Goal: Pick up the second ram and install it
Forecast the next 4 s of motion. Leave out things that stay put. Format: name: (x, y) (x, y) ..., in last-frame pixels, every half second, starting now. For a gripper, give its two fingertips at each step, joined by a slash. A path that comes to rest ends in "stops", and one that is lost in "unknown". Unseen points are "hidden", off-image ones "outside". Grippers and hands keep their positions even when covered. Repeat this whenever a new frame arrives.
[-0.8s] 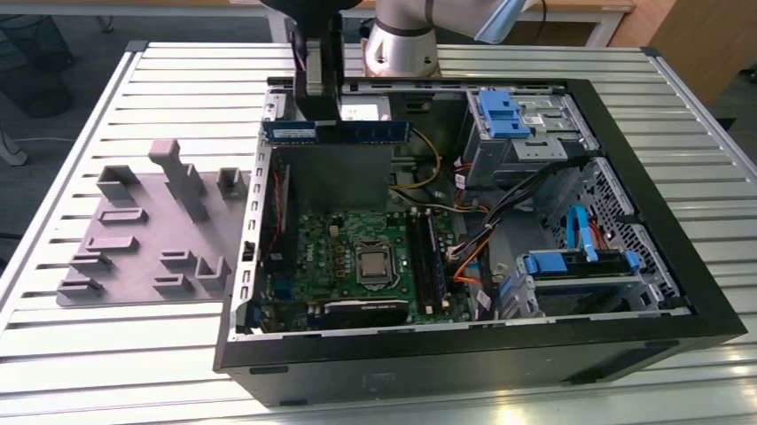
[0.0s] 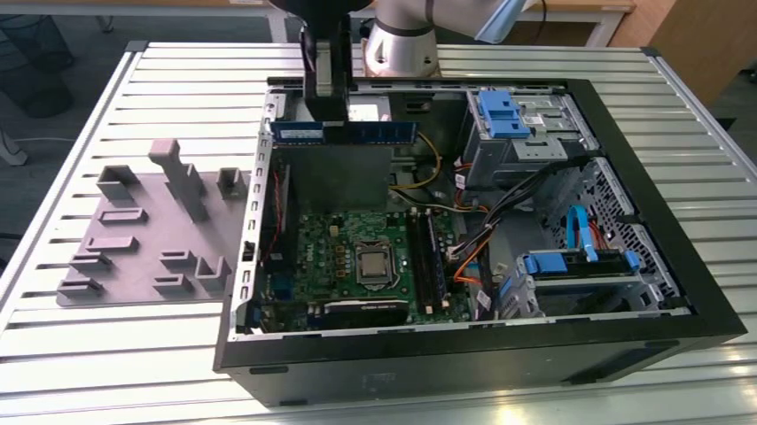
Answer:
blue RAM stick: (343, 133) (349, 133) (365, 134) (384, 135) (403, 137) (413, 138) (420, 139) (428, 139) (435, 140)
gripper: (337, 147)/(337, 150) (343, 147)/(343, 150) (357, 148)/(357, 151) (373, 149)/(373, 151) (392, 149)/(392, 152) (413, 151)/(413, 153) (424, 152)/(424, 155) stops

